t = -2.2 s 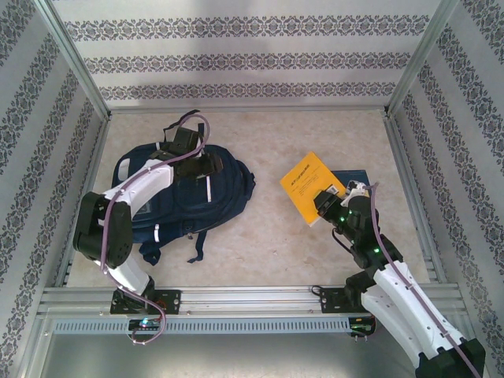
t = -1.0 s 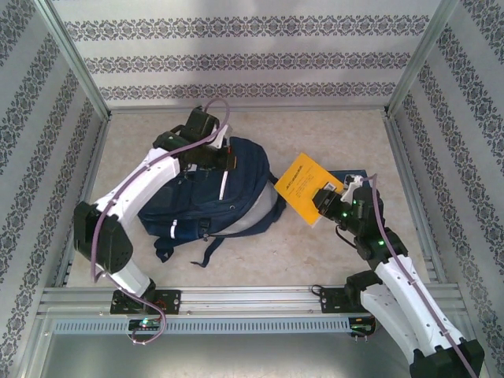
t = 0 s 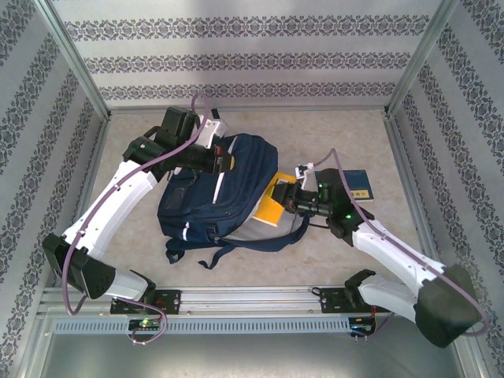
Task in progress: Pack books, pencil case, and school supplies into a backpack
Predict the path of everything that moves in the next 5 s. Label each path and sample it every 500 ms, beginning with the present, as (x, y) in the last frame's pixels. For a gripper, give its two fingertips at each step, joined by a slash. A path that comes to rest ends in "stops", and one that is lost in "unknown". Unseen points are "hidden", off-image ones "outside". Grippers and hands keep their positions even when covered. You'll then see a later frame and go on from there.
navy backpack: (226, 195) (226, 194) (221, 192) (209, 190) (197, 187) (194, 189) stops
blue book with yellow label: (343, 186) (343, 186) (343, 186) (343, 186) (343, 186) (343, 186) (332, 195) (314, 211) (307, 217) (307, 217) (298, 216)
robot's left gripper: (236, 163)/(236, 163) (238, 163)/(239, 163) (234, 157)/(235, 157) (224, 154)/(224, 154) (204, 151)/(213, 147) (218, 160)/(232, 157) (219, 158)/(234, 155) (238, 170)/(252, 170) (264, 201)/(279, 200) (265, 207)/(280, 206) (268, 207)/(283, 206)
robot's right gripper: (273, 185)/(275, 187) (246, 183)/(249, 185) (231, 172)/(247, 182) (252, 173)/(268, 181) (312, 169)/(333, 182) (334, 166)/(353, 181) (327, 175)/(344, 189) (300, 196)/(316, 212) (338, 189)/(357, 208) (337, 202)/(357, 218) (317, 203)/(336, 216)

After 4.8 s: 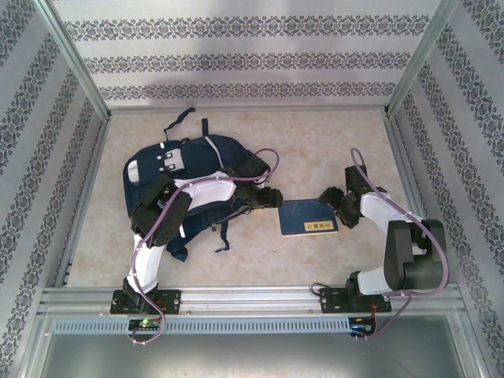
blue book with yellow label: (307, 217) (294, 217) (291, 219) (292, 222) (291, 221) (291, 219) (291, 219) (291, 220) (291, 221) (291, 220) (295, 212)
robot's right gripper: (331, 202)/(350, 216) (311, 203)/(329, 216) (314, 209)/(326, 220) (316, 217)/(329, 228) (315, 215)/(325, 221) (317, 211)/(329, 219) (318, 212)/(326, 220) (320, 215)/(328, 222) (320, 218)/(329, 225) (322, 221)/(326, 224) (326, 211)/(327, 212)

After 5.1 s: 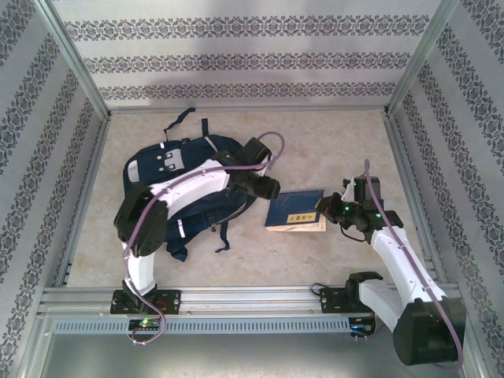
blue book with yellow label: (295, 210) (284, 198) (275, 197) (273, 199) (274, 199) (269, 181) (262, 159) (256, 141) (253, 141) (250, 140) (256, 143)
robot's left gripper: (262, 190)/(278, 193) (250, 158)/(263, 167) (267, 177)/(268, 180) (271, 185)/(271, 185) (271, 185)/(271, 185) (271, 175)/(272, 176) (253, 164)/(254, 162) (243, 141)/(244, 140) (235, 139)/(236, 137) (238, 140)/(238, 139) (235, 147)/(239, 135)
robot's right gripper: (326, 204)/(326, 204) (308, 180)/(309, 181) (301, 182)/(302, 182) (304, 180)/(305, 180) (317, 175)/(331, 181) (318, 176)/(335, 186) (296, 174)/(308, 186) (272, 168)/(277, 184) (276, 157)/(276, 171) (261, 139)/(260, 150) (271, 144)/(271, 146)

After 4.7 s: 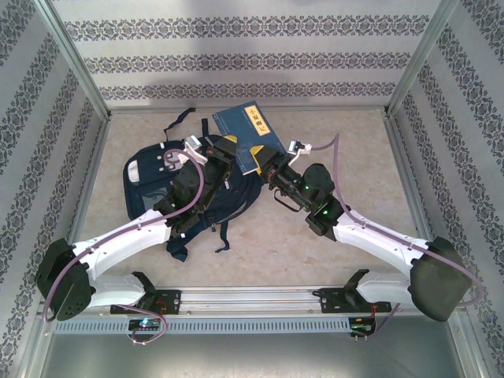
navy backpack: (191, 189) (191, 189) (191, 189) (191, 189) (191, 189) (191, 189) (191, 189) (191, 189) (191, 189) (204, 188) (241, 190)
blue book with yellow label: (250, 138) (261, 146) (267, 155) (264, 160) (259, 160) (261, 161) (293, 163) (302, 187) (303, 198) (312, 195) (331, 189)
robot's left gripper: (237, 140)/(237, 138) (229, 147)/(234, 134) (245, 158)/(250, 148) (250, 153)/(251, 151) (243, 151)/(244, 150) (245, 153)/(246, 151) (231, 165)/(241, 156) (207, 163)/(222, 155) (225, 158)/(231, 155) (236, 152)/(236, 152) (260, 155)/(260, 155)
robot's right gripper: (262, 141)/(262, 145) (280, 149)/(280, 151) (280, 161)/(280, 162) (287, 164)/(287, 167) (289, 157)/(289, 162) (282, 156)/(282, 160) (314, 161)/(315, 163) (322, 185)/(324, 186) (319, 192)/(321, 193) (328, 191)/(330, 193) (352, 186)/(354, 188)

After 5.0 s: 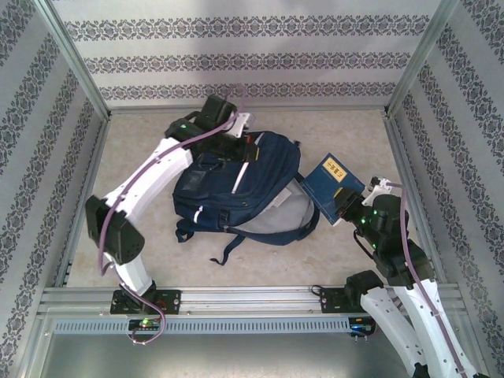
navy backpack: (244, 190) (247, 198) (247, 197) (248, 195) (248, 194) (248, 194) (240, 191) (236, 195) (230, 191) (235, 185) (239, 180)
blue book with yellow label: (332, 189) (303, 193) (293, 198) hidden hidden hidden hidden hidden hidden hidden hidden
robot's left gripper: (259, 155)/(259, 155) (251, 154)/(251, 154) (252, 154)/(253, 154) (255, 154)/(255, 154) (255, 150)/(255, 150) (254, 151)/(254, 151) (250, 154)/(250, 154) (265, 173)/(265, 173) (264, 172)/(264, 172) (273, 162)/(273, 161) (267, 150)/(271, 144)
robot's right gripper: (351, 186)/(353, 188) (320, 190)/(321, 191) (300, 191)/(301, 192) (270, 174)/(272, 175) (241, 150)/(252, 165) (261, 163)/(278, 173) (315, 181)/(334, 191) (318, 207)/(331, 216) (295, 181)/(307, 189) (310, 170)/(328, 177) (280, 201)/(295, 200)

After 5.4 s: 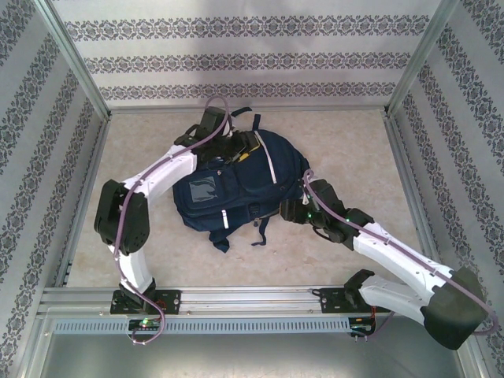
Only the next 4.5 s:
robot's left gripper: (252, 152)/(260, 145) (247, 153)/(256, 147) (273, 156)/(277, 153) (276, 149)/(276, 149) (273, 146)/(274, 146) (268, 137)/(268, 137) (265, 134)/(265, 134) (263, 134)/(264, 134) (262, 138)/(262, 138) (261, 140)/(261, 139)
robot's right gripper: (291, 199)/(306, 199) (295, 200)/(309, 201) (298, 203)/(311, 204) (284, 212)/(296, 211) (259, 213)/(271, 209) (262, 213)/(273, 208) (266, 200)/(275, 197) (283, 191)/(284, 191) (283, 197)/(290, 195) (271, 200)/(280, 197)

